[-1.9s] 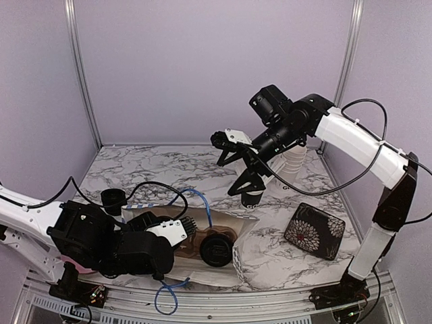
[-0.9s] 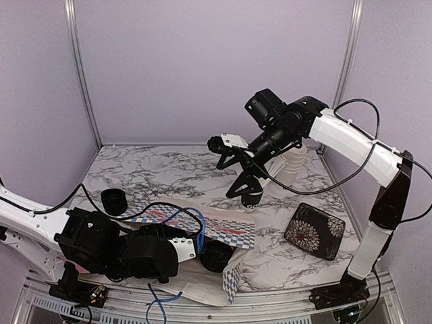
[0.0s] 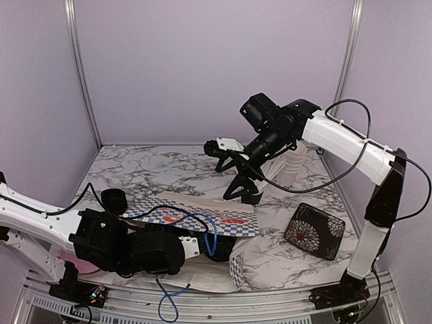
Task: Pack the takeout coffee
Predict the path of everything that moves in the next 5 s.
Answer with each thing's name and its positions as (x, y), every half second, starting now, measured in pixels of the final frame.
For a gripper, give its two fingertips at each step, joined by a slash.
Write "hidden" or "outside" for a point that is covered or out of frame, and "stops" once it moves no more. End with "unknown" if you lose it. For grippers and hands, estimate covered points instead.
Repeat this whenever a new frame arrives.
checkered paper bag with blue handles: (184, 241) (184, 239) (182, 239) (183, 241) (183, 244) (184, 245) (184, 246) (181, 256) (181, 249) (183, 240) (186, 232)
coffee cup with black lid: (219, 245) (219, 243) (219, 243) (219, 246) (219, 248) (218, 250) (216, 251) (215, 259) (214, 262) (215, 257) (216, 251)
coffee cup with black lid: (174, 236) (174, 236) (174, 236) (174, 237) (174, 239) hidden (176, 243) hidden hidden hidden (179, 250)
brown cardboard cup carrier: hidden hidden hidden hidden hidden hidden (197, 240) (197, 248) (196, 253) hidden hidden
robot's left gripper: (173, 229)/(179, 255) (171, 227)/(176, 253) (170, 226)/(176, 252) (171, 225)/(176, 251) (171, 225)/(176, 252) (173, 229)/(175, 256) (175, 231)/(176, 257) (175, 235)/(175, 261) (175, 236)/(176, 263) (174, 240)/(176, 267) (177, 234)/(182, 258)
robot's right gripper: (225, 198)/(218, 172) (206, 177)/(207, 153) (191, 188)/(197, 163) (190, 195)/(194, 170) (189, 203)/(192, 178) (189, 204)/(191, 179) (187, 207)/(189, 182) (186, 215)/(187, 190) (189, 206)/(189, 181) (209, 166)/(206, 137) (223, 171)/(220, 144)

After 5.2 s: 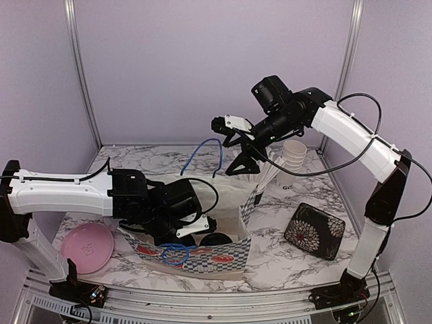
robot's left gripper: (178, 233)/(183, 256) (178, 234)/(183, 257) (174, 229)/(181, 256) (176, 216)/(186, 248) (177, 199)/(189, 231) (181, 151)/(196, 186) (129, 78)/(161, 93) (118, 117)/(145, 122) (122, 115)/(149, 120) stops
robot's right gripper: (227, 174)/(225, 147) (228, 174)/(225, 148) (230, 173)/(228, 145) (239, 164)/(239, 139) (255, 153)/(257, 131) (260, 162)/(264, 141) (263, 164)/(266, 151) (254, 175)/(256, 165) (249, 169)/(252, 158) (249, 174)/(251, 163) (248, 174)/(248, 174)

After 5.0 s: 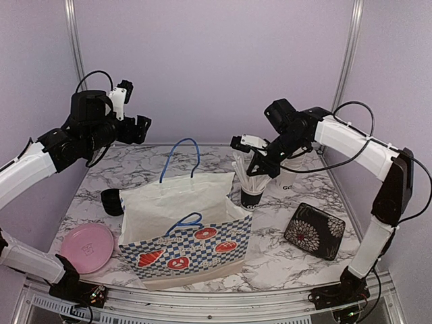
white paper-wrapped straw: (251, 177) (252, 175) (255, 161) (248, 123) (206, 159) (182, 183) (177, 187) hidden hidden hidden hidden
robot's left gripper: (124, 116)/(150, 122) (124, 117)/(150, 123) (126, 118)/(152, 125) (125, 118)/(151, 126) (125, 119)/(151, 128) stops
robot's right gripper: (248, 174)/(248, 174) (251, 163)/(251, 163) (266, 131)/(266, 131) (281, 90)/(281, 90) (233, 136)/(233, 136) (200, 160)/(200, 160) (203, 169)/(192, 154) (237, 162)/(232, 145) (263, 160)/(266, 151) (267, 166)/(270, 158) (267, 166)/(267, 166)

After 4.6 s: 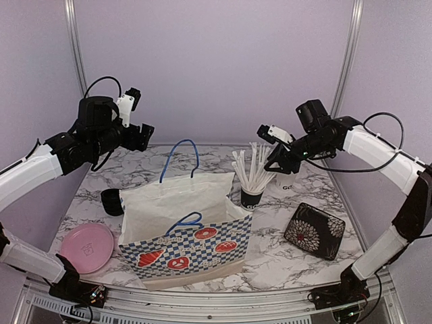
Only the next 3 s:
white paper-wrapped straw: (261, 180) (262, 176) (262, 161) (256, 142) (229, 169) (204, 202) hidden
robot's right gripper: (266, 168)/(269, 161) (267, 166)/(267, 166) (288, 140)/(288, 140) (297, 102)/(297, 102) (245, 135)/(245, 135) (220, 170)/(211, 152) (281, 149)/(292, 126)

